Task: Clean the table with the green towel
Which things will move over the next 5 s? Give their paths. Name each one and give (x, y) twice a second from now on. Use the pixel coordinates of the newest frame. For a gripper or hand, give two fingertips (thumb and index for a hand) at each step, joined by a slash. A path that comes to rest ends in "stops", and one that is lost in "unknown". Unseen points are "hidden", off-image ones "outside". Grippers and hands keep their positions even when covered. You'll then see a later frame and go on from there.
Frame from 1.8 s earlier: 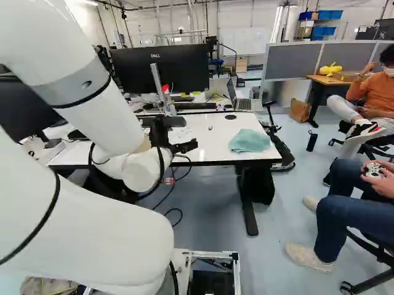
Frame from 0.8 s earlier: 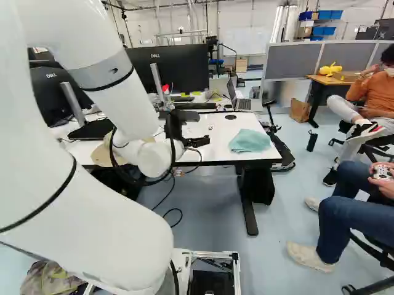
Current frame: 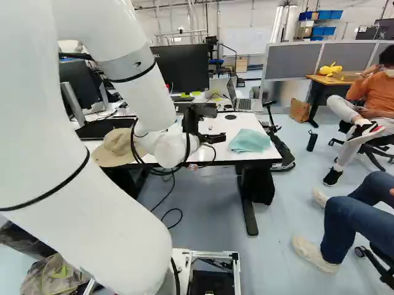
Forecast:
green towel: (250, 141) (250, 141) (250, 141) (250, 141) (250, 141) (250, 141) (249, 141) (248, 141) (246, 140) (244, 136) (239, 128)
robot's right gripper: (199, 132)/(225, 136) (209, 125)/(235, 129) (218, 124)/(245, 130) (227, 124)/(254, 131) (235, 128)/(262, 135) (241, 134)/(267, 142) (238, 136)/(262, 144) (239, 137)/(260, 143) (247, 140)/(252, 142) (248, 135)/(252, 136) (242, 125)/(246, 126)

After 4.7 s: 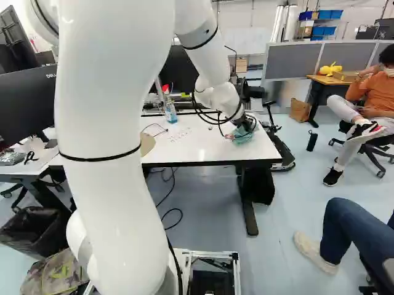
green towel: (243, 133) (235, 124) (227, 117) (219, 115) (214, 115) (214, 118) (211, 123) (211, 125) stops
operator's left hand: outside outside (382, 221)/(374, 218) (389, 220)/(382, 217) outside outside outside outside outside outside outside
robot's right gripper: (246, 130)/(250, 131) (238, 121)/(242, 122) (230, 114)/(234, 115) (221, 112)/(225, 112) (215, 112)/(219, 113) (216, 116)/(219, 116) (213, 119)/(216, 120) (213, 122)/(216, 123) (212, 125)/(216, 126) stops

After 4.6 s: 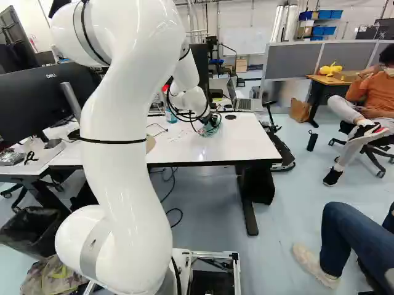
green towel: (210, 127) (209, 126) (209, 125) (207, 125) (202, 127) (204, 128) (206, 127) (206, 126) (206, 124) (204, 125) (200, 128)
robot's right gripper: (212, 127)/(215, 128) (212, 128)/(215, 128) (212, 126)/(216, 126) (208, 124)/(211, 124) (201, 126)/(205, 126) (205, 128)/(209, 128) (213, 128)/(217, 128) (216, 125)/(220, 125) (210, 123)/(214, 123) (203, 124)/(206, 124) (203, 127)/(206, 128)

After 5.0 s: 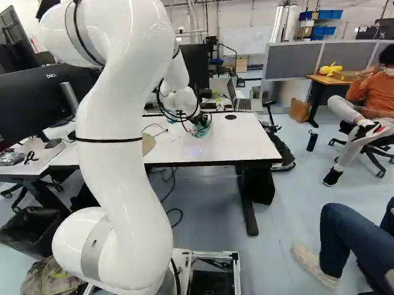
green towel: (200, 128) (200, 132) (199, 135) (199, 138) (196, 141) (201, 133) (198, 125) (194, 124) (191, 127) stops
silver game controller: hidden hidden hidden (372, 216) (359, 213) (358, 213) (363, 209) (366, 207) (367, 207) (375, 211) (385, 216)
operator's left hand: outside outside outside (381, 221)/(352, 218) (366, 215)/(343, 219) (363, 215)/(345, 222) (371, 212)/(355, 221) (375, 208)/(358, 218) (376, 208)/(358, 218) (384, 217)/(362, 221) (393, 229)/(368, 226)
operator's right hand: outside outside outside (379, 210)/(361, 205) (364, 206)/(344, 203) (360, 203)/(340, 203) (363, 200)/(342, 202) (366, 198)/(344, 200) (369, 198)/(346, 200) (379, 203)/(356, 203) (391, 208)/(368, 208)
robot's right gripper: (203, 127)/(206, 128) (207, 128)/(211, 128) (207, 125)/(210, 126) (200, 136)/(204, 136) (198, 139)/(202, 139) (203, 130)/(206, 131) (199, 122)/(203, 122) (194, 121)/(197, 121) (192, 124)/(195, 124) (192, 127)/(195, 127) (192, 128)/(195, 128)

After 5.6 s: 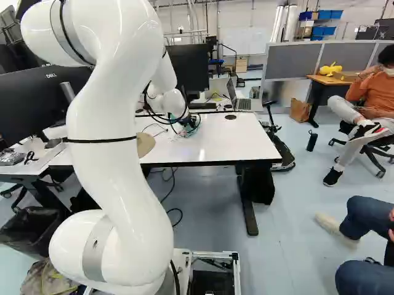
green towel: (190, 128) (190, 127) (186, 126) (180, 128) (181, 131) (186, 132) (186, 131) (185, 128) (184, 125) (178, 129) (177, 132)
robot's right gripper: (191, 129)/(195, 129) (192, 128)/(195, 128) (187, 126)/(190, 126) (180, 128)/(184, 128) (180, 132)/(184, 132) (187, 133)/(191, 133) (194, 131)/(197, 131) (192, 128)/(195, 128) (185, 127)/(188, 127) (178, 129)/(181, 129) (175, 133)/(179, 133)

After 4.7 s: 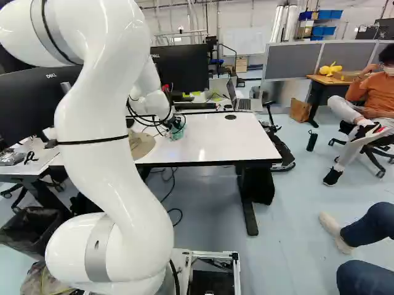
green towel: (176, 130) (177, 133) (182, 134) (186, 133) (185, 133) (182, 135) (179, 136) (181, 137) (184, 138) stops
silver game controller: hidden hidden hidden (392, 213) (389, 212) (384, 210) (379, 208) stops
operator's left hand: outside outside outside (393, 225)/(377, 218) (391, 222)/(374, 217) (389, 216)/(369, 215) (386, 210)/(363, 213) (386, 209)/(362, 213) (385, 208)/(362, 214) (385, 208)/(361, 214) (384, 211)/(364, 215)
operator's right hand: outside outside outside (393, 201)/(381, 206) (391, 201)/(377, 205) (387, 200)/(371, 203) (383, 199)/(365, 201) stops
robot's right gripper: (176, 130)/(180, 130) (177, 134)/(181, 134) (185, 134)/(188, 134) (190, 132)/(193, 132) (189, 131)/(192, 131) (187, 133)/(191, 133) (181, 134)/(185, 134) (178, 133)/(182, 132) (179, 135)/(183, 135) (188, 136)/(192, 136) (189, 134)/(193, 134)

